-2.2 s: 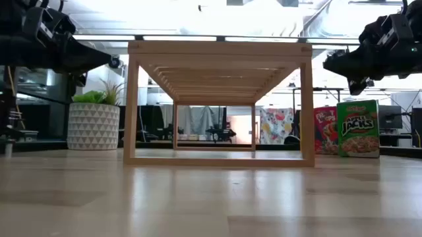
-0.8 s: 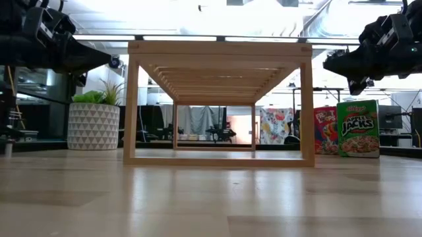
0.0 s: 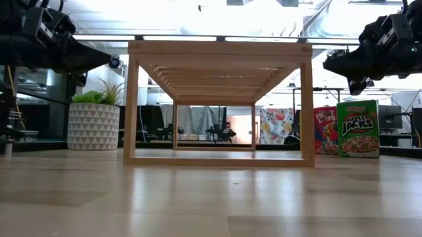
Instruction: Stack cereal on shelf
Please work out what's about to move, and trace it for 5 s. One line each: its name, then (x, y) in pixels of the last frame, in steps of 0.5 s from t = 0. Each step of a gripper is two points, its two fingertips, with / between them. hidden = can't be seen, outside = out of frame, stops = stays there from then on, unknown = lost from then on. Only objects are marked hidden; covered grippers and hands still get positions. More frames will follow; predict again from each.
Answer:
green Apple Jacks cereal box: (359, 129) (359, 129) (359, 129) (359, 129) (359, 129) (359, 129) (359, 129) (359, 129) (359, 129) (359, 129) (372, 107)
robot's right gripper: (323, 67)/(323, 67) (323, 67)/(323, 67) (323, 67)/(323, 67) (326, 29)/(326, 29) (306, 14)/(311, 29) (357, 77)/(368, 76) (354, 106)/(364, 104) (355, 113)/(362, 110) (357, 121)/(362, 118) (360, 120)/(363, 118) (372, 91)/(372, 95)

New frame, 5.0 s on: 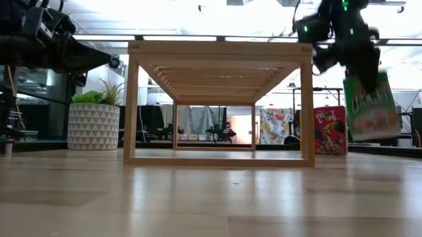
green Apple Jacks cereal box: (372, 107) (308, 45) (270, 8) hidden hidden hidden hidden hidden hidden hidden hidden
robot's right gripper: (372, 91)/(372, 95) outside (260, 37)/(264, 39) (252, 64)/(255, 64) (250, 63)/(253, 64) (246, 61)/(250, 64) (250, 62)/(254, 63) (260, 52)/(264, 55) (263, 49)/(267, 54) (257, 72)/(257, 72) (245, 80)/(245, 80)

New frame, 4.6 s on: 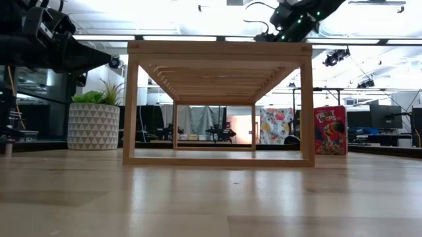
robot's left gripper: (112, 59)/(111, 58) (112, 59)/(111, 58) (112, 59)/(111, 58) (112, 59)/(111, 58) (112, 59)/(111, 58) (112, 59)/(112, 59) (105, 0)/outside (178, 23)/(178, 23) (214, 63)/(214, 63) (222, 81)/(222, 81) (223, 83)/(223, 83)
robot's right gripper: (254, 76)/(254, 76) (244, 78)/(244, 78) (246, 80)/(246, 80) (244, 79)/(244, 79) (242, 74)/(242, 74) (278, 34)/(278, 34) (302, 11)/(302, 11) (295, 10)/(295, 10) stops

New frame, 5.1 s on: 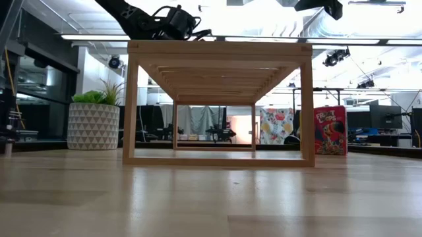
robot's left gripper: (224, 81)/(224, 81) (229, 87)/(229, 87) (230, 82)/(230, 82) (231, 76)/(231, 76) (227, 79)/(227, 79) (229, 78)/(229, 78) (228, 81)/(228, 81) (230, 82)/(230, 82) (232, 83)/(232, 83) (220, 75)/(220, 75) (198, 26)/(198, 26)
robot's right gripper: (295, 10)/(295, 10) (292, 13)/(292, 13) (289, 16)/(289, 16) (289, 15)/(289, 15) (289, 15)/(289, 15) (288, 14)/(288, 14) stops

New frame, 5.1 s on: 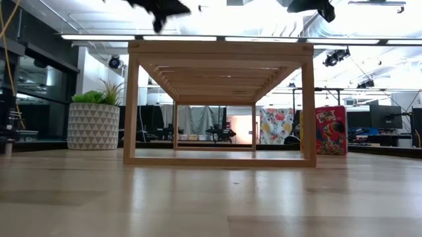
robot's left gripper: (188, 8)/(188, 8) outside outside outside outside outside outside outside outside outside outside
robot's right gripper: (287, 13)/(287, 13) (288, 15)/(288, 15) (288, 16)/(288, 16) (290, 20)/(290, 20) (298, 29)/(298, 29) stops

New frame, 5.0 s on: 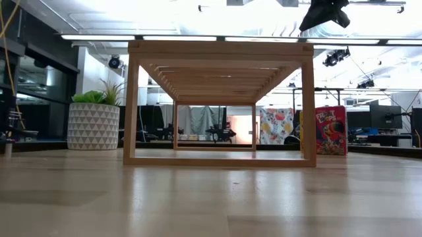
robot's left gripper: outside outside (194, 47)/(200, 43) (208, 56)/(215, 51) (210, 64)/(219, 59) (207, 64)/(216, 59) (207, 63)/(216, 58) (214, 41)/(222, 33) (212, 47)/(221, 41) (195, 61)/(206, 58) (183, 59)/(195, 59)
robot's right gripper: (300, 31)/(300, 31) (300, 31)/(300, 31) (300, 31)/(300, 31) (304, 35)/(304, 35) (304, 35)/(304, 35) (302, 52)/(302, 52) (322, 57)/(329, 62) stops

